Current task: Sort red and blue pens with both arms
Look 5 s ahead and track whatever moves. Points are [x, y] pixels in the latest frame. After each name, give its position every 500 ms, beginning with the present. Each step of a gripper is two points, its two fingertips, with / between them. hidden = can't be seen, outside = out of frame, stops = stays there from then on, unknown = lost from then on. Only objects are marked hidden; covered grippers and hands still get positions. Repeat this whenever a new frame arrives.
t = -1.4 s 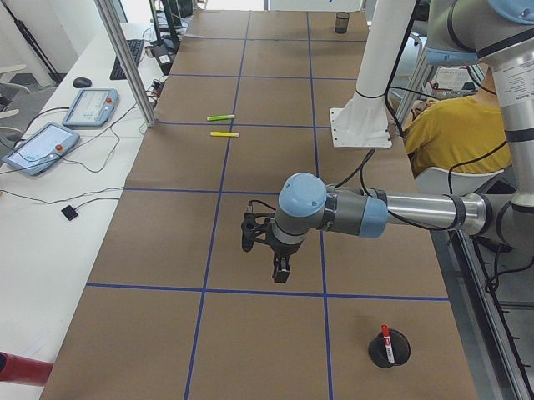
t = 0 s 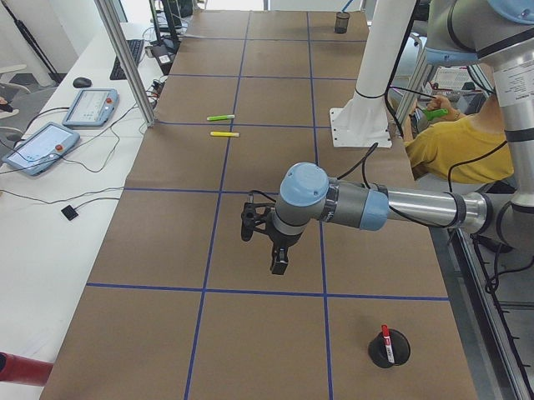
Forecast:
blue pen: [347, 5] [347, 5] [348, 6] [346, 11] [343, 18] stops
right gripper: outside outside outside outside outside outside [328, 4]/[328, 2] [307, 7]/[307, 5] [288, 10]/[287, 7] outside outside

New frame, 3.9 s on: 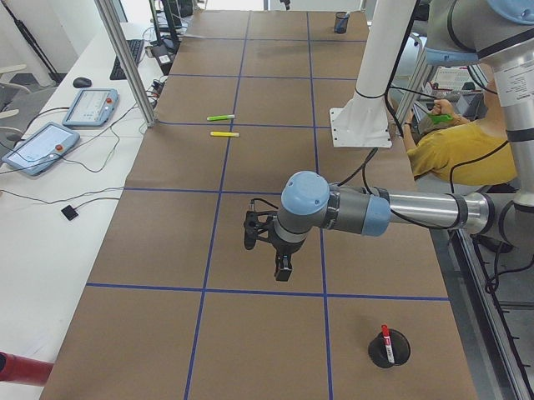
left gripper: [281, 281]/[282, 277] [279, 280]/[280, 276] [277, 278]/[278, 275] [275, 277]/[275, 273] stops

